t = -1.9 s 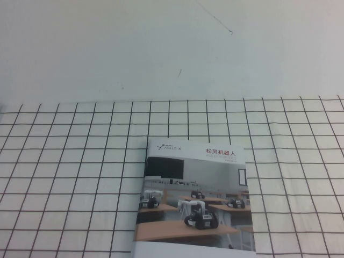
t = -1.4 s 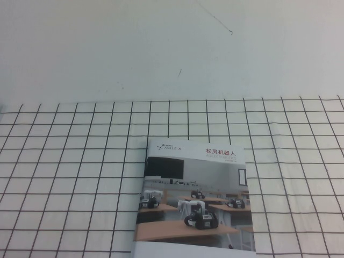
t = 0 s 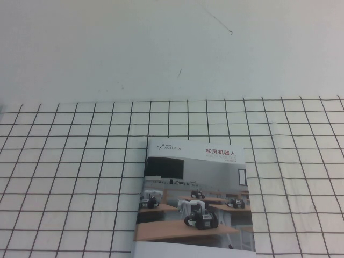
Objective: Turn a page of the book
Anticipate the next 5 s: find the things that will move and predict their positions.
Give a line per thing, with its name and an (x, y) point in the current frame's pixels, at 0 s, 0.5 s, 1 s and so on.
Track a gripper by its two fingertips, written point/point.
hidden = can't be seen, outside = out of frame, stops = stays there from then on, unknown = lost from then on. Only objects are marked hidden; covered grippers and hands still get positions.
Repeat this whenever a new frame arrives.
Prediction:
robot's left gripper: outside outside (101, 165)/(101, 165) (144, 188)/(144, 188) (143, 203)/(143, 203) (144, 205)/(144, 205) (146, 192)/(146, 192) (144, 203)/(144, 203) stops
robot's right gripper: outside outside (308, 199)/(308, 199) (285, 216)/(285, 216) (256, 199)/(270, 191) (242, 197)/(260, 195) (237, 196)/(254, 196) (237, 195)/(253, 196) (234, 208)/(250, 210) (222, 200)/(237, 203) (216, 174)/(230, 177)

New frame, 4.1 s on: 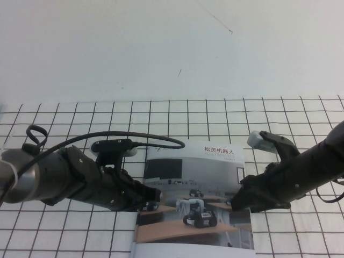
robotics catalogue booklet: (194, 201) (194, 198) (194, 194) (193, 193) (193, 192) (192, 192) (191, 192) (190, 193) (189, 192) stops
robot's left gripper: (144, 204)/(144, 204) (145, 204)/(145, 204) (144, 203)/(145, 203) (145, 202)/(145, 202) (144, 198)/(144, 198) (147, 153)/(147, 153) (145, 192)/(146, 192) (189, 242)/(189, 242) (208, 218)/(208, 218) (191, 195)/(192, 195) (176, 183)/(176, 183)
robot's right gripper: (232, 207)/(248, 209) (222, 196)/(237, 200) (215, 172)/(228, 175) (209, 168)/(220, 172) (199, 155)/(209, 159) (191, 144)/(199, 148) (188, 128)/(195, 133) (165, 144)/(175, 147) (164, 141)/(174, 144) (164, 145)/(173, 147) (164, 146)/(173, 148)

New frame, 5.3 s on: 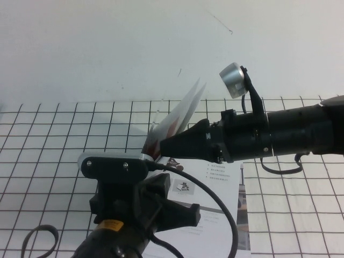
robotics catalogue booklet: (188, 190) (174, 182) (165, 181) (169, 183) (173, 185) (172, 190) (172, 193) (177, 194) (181, 195) stops
robot's left gripper: (167, 178)/(167, 178) (129, 181)/(129, 181) (120, 189)/(121, 189) (99, 177)/(99, 177) (117, 180)/(117, 180) (82, 140)/(82, 140) (144, 159)/(144, 159) (144, 185)/(144, 185) (146, 195)/(146, 195) (141, 130)/(141, 130) (59, 46)/(59, 46)
robot's right gripper: (163, 147)/(171, 149) (176, 158)/(184, 155) (192, 210)/(192, 210) (210, 243)/(211, 243) (240, 238)/(240, 238) (244, 237)/(244, 237) (252, 237)/(252, 237) (258, 234)/(258, 234) (257, 229)/(257, 228) (275, 160)/(276, 160) outside

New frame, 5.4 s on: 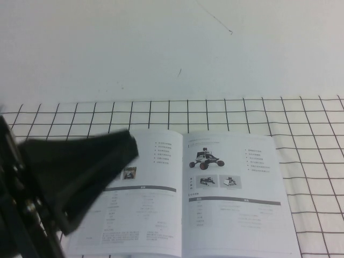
robot's left gripper: (136, 144)/(136, 144) (84, 227)/(84, 227) (59, 191)/(59, 191) (58, 194)/(58, 194) (31, 201)/(31, 201) outside outside stops

